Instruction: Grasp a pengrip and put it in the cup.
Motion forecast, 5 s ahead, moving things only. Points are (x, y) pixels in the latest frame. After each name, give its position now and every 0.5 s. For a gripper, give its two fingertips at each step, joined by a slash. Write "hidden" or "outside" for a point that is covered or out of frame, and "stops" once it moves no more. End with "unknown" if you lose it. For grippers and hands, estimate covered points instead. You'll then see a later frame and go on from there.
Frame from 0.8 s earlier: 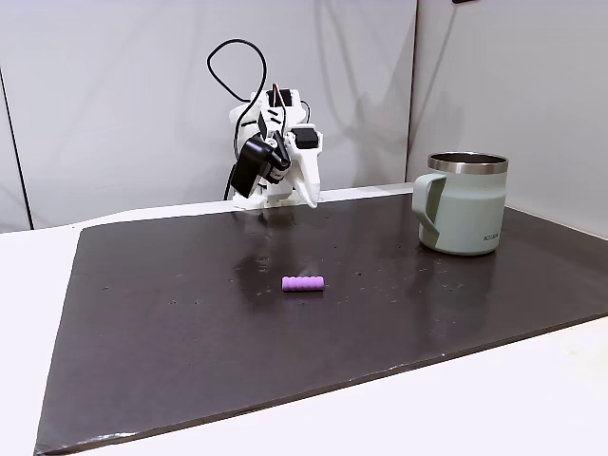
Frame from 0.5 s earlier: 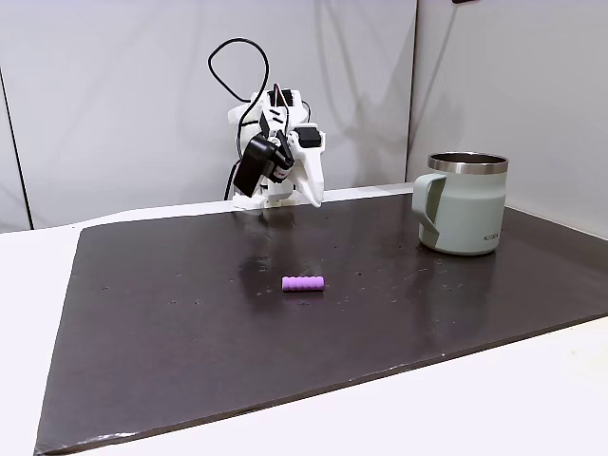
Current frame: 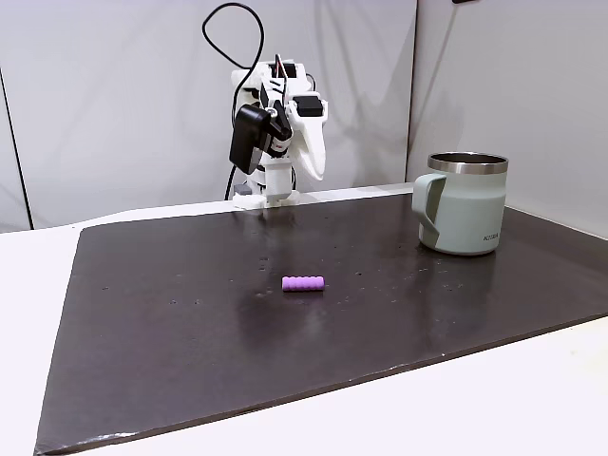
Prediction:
purple pen grip: (303, 283) (303, 283) (303, 283) (303, 283) (303, 283) (303, 283) (303, 283) (303, 284) (336, 228) (425, 92) (465, 93)
white robot gripper: (321, 179)/(318, 179) (341, 219)/(337, 217) (346, 237)/(343, 234) (339, 238)/(335, 234) (313, 247)/(313, 243) (290, 265)/(295, 259) (292, 284)/(295, 274) (296, 291)/(297, 282) (333, 230)/(331, 226) (425, 91)/(419, 93) (466, 90)/(460, 95)

